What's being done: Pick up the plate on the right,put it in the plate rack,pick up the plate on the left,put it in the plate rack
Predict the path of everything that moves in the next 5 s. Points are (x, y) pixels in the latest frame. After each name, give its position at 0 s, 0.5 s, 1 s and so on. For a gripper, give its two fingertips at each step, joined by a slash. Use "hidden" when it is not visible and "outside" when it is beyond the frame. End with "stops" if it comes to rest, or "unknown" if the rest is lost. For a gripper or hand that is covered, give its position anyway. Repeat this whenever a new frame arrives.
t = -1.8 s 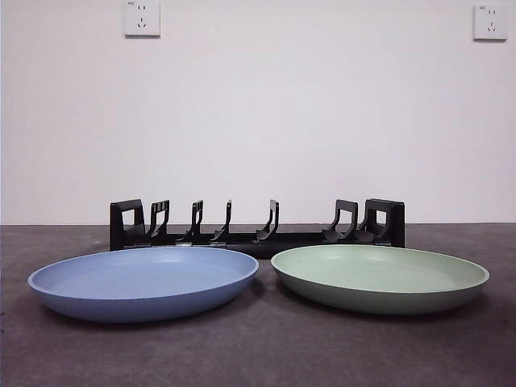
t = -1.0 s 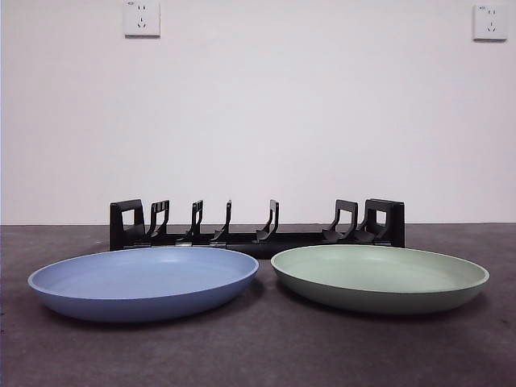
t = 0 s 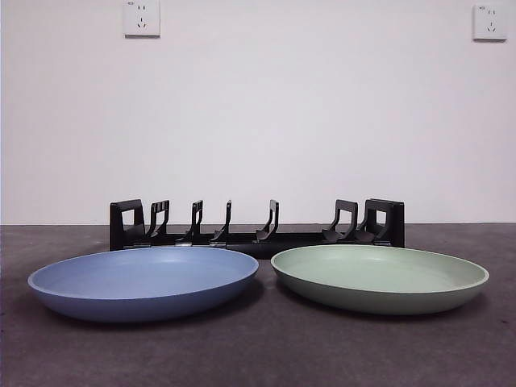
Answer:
green plate: (380, 279) (380, 279) (380, 279) (380, 279) (380, 279) (378, 279) (373, 260) (365, 148) (332, 71) (310, 54) (292, 44)
left gripper: outside outside outside outside (100, 32)/(106, 24) (118, 40)/(124, 31) (132, 42)/(139, 33) (173, 38)/(194, 19) (232, 57)/(239, 50) (226, 60)/(238, 27) (226, 60)/(236, 17)
right gripper: outside outside (458, 141)/(514, 162) (441, 203)/(498, 229) (432, 257)/(485, 281) (444, 276)/(477, 287) (445, 259)/(459, 262) (438, 140)/(449, 145) (420, 73)/(419, 91) (399, 62)/(393, 84) (384, 53)/(374, 78)

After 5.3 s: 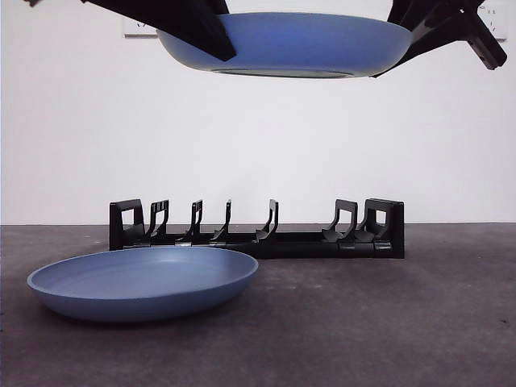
green plate: (285, 45) (272, 47) (240, 38) (206, 45) (191, 113) (184, 173) (184, 183) stops
left gripper: (231, 57)/(233, 26) (232, 57)/(230, 23) (239, 52)/(228, 15) outside (208, 73)/(204, 64) (204, 139)/(201, 131) (188, 132)/(199, 122) (171, 115)/(198, 103) outside outside outside
right gripper: (381, 50)/(371, 77) (376, 35)/(371, 75) (372, 10)/(370, 72) outside outside outside outside outside (347, 32)/(365, 42) (245, 206)/(283, 223) (229, 261)/(262, 272)

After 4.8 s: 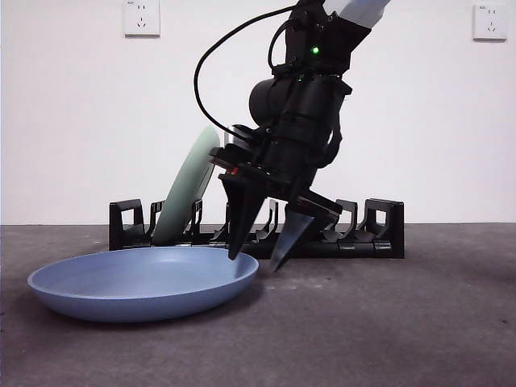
blue plate: (143, 284) (139, 285) (137, 275) (194, 137) (189, 63) (187, 43) (193, 41) (226, 20) (258, 21) (280, 62) (277, 128)
left gripper: outside outside outside (127, 8)/(135, 0) (141, 63)/(182, 5) (168, 55)/(176, 16) (184, 47)/(182, 14) outside outside (302, 9)/(304, 7) (303, 84)/(301, 76)
right gripper: (231, 259)/(273, 271) (224, 264)/(244, 274) (236, 253)/(244, 256) (286, 118)/(293, 128) (290, 56)/(294, 73) (289, 43)/(291, 64) (295, 38)/(296, 65) outside outside outside outside

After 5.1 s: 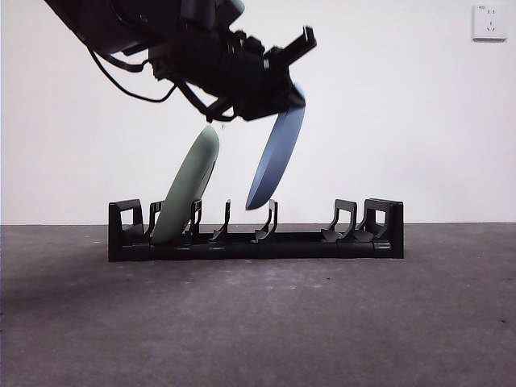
blue plate: (276, 147) (260, 185) (265, 191) stops
left gripper: (304, 105)/(300, 96) (291, 150)/(289, 141) (283, 128)/(305, 118) (277, 65)/(302, 48) outside outside outside outside outside outside outside

